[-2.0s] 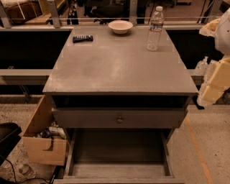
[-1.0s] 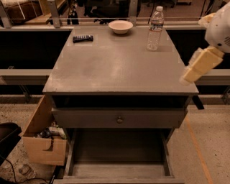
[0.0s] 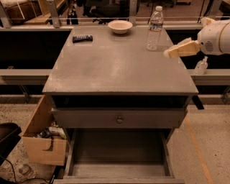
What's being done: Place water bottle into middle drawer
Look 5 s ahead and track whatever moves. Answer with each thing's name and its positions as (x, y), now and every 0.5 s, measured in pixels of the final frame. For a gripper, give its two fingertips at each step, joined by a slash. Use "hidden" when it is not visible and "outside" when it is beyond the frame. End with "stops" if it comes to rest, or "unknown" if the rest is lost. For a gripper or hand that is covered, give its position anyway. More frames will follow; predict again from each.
robot gripper: (164, 55)/(170, 48) (160, 42)/(167, 37) (158, 39)/(164, 34) (156, 34)/(162, 29) (155, 28)/(161, 24) (152, 26)/(158, 22) (148, 26)/(154, 22) (145, 26)/(151, 22) (142, 26)/(149, 22) (145, 24)/(151, 21) (146, 24)/(151, 21)

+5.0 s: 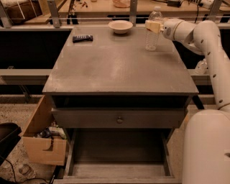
clear plastic water bottle: (154, 29) (154, 28) (158, 25) (166, 19) (180, 17) (186, 28) (188, 50) (202, 89) (211, 124) (200, 136) (188, 139)
robot gripper: (146, 24)/(151, 21) (146, 22)/(152, 20) (149, 19)/(155, 17) (159, 13)/(165, 10) (172, 9)/(180, 5) (178, 21)/(188, 14) (178, 45)/(190, 34) (190, 85)/(204, 74) (202, 123)/(216, 111) (192, 134)/(205, 121) (180, 139)/(192, 126)

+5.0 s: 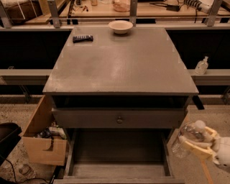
clear plastic water bottle: (188, 139) (160, 147) (138, 151) (125, 153) (118, 155) (115, 154) (110, 152) (110, 152) (107, 152) (106, 151) (105, 151)
robot gripper: (180, 139)/(192, 126) (152, 149)/(161, 133) (130, 156)/(137, 138) (118, 158)/(122, 140) (111, 160)/(116, 142) (108, 158)/(112, 142) (104, 155)/(108, 141) (103, 155)/(107, 141) (101, 154)/(105, 141) (99, 154)/(104, 140) (99, 153)/(103, 140)

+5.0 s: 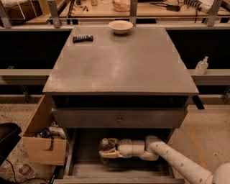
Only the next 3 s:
robot gripper: (99, 153)/(103, 140) (98, 154)/(102, 141) (97, 155)/(101, 142) (97, 155)/(101, 142) (97, 155)/(101, 142) (97, 156)/(101, 141) (96, 160)/(100, 141)

